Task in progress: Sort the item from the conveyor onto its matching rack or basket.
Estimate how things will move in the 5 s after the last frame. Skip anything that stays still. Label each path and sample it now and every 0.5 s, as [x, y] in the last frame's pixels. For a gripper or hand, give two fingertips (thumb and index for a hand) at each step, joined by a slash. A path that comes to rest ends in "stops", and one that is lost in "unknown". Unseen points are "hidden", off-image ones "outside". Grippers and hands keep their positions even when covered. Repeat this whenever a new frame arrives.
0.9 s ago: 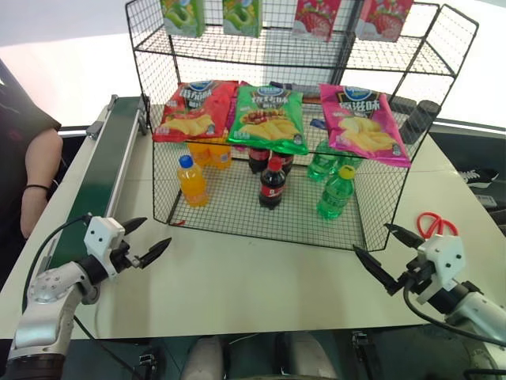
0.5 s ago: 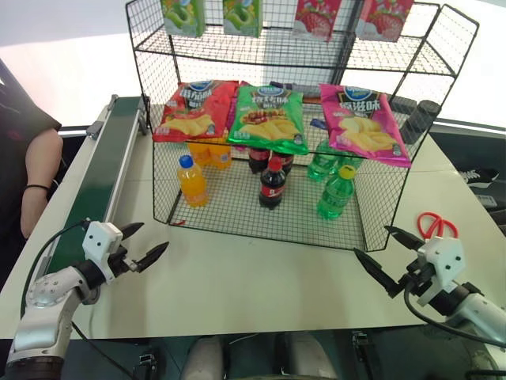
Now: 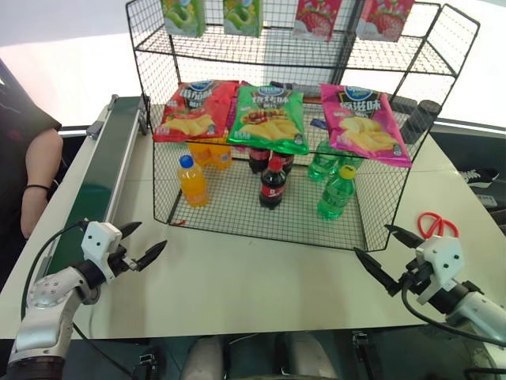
green soda bottle with yellow cap: [335, 194] [335, 194] [335, 194] [335, 194] [325, 203] [133, 140] [92, 81] [100, 83] [101, 99] [94, 119] [83, 144]
left gripper: [142, 222]/[168, 240] [142, 219]/[168, 237] [141, 219]/[167, 236] [139, 219]/[166, 235] [139, 218]/[166, 234] [140, 217]/[167, 233] [135, 210]/[163, 226] [92, 209]/[125, 213] [62, 207]/[100, 201] stops
right gripper: [353, 248]/[384, 225] [354, 248]/[386, 226] [352, 245]/[384, 223] [351, 242]/[382, 221] [346, 240]/[377, 219] [345, 239]/[376, 217] [341, 232]/[372, 210] [312, 232]/[338, 208] [283, 235]/[306, 208] [276, 236]/[300, 208] [263, 245]/[286, 214]
human hand: [35, 233]/[28, 241] [18, 225]/[6, 234] [165, 199]/[166, 207] [312, 173]/[326, 179] [329, 180]/[340, 184] [88, 76]/[106, 72] [60, 47]/[76, 46] [67, 44]/[84, 45] [25, 73]/[35, 78] [27, 201]/[23, 209] [35, 228]/[28, 236]

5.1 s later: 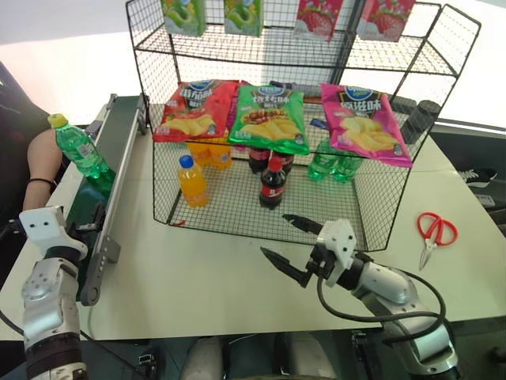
green soda bottle with yellow cap: [81, 149] [66, 179] [53, 204] [51, 180] [183, 205] [229, 209] [248, 216] [258, 221] [271, 218] [318, 206] [341, 192]
left gripper: [62, 207]/[100, 203] [58, 203]/[98, 199] [48, 202]/[85, 197] [52, 180]/[92, 175] [183, 199]/[216, 215] [237, 204]/[257, 226] [260, 213]/[274, 237] [272, 219]/[283, 246] [269, 215]/[280, 246] [245, 208]/[259, 237] [235, 202]/[252, 232]
right gripper: [260, 247]/[282, 215] [256, 251]/[277, 218] [256, 251]/[277, 218] [257, 249]/[277, 215] [250, 239]/[270, 205] [250, 236]/[270, 202] [247, 236]/[267, 202] [242, 234]/[262, 203] [254, 227]/[274, 203] [301, 207]/[329, 194] [327, 187]/[357, 185]

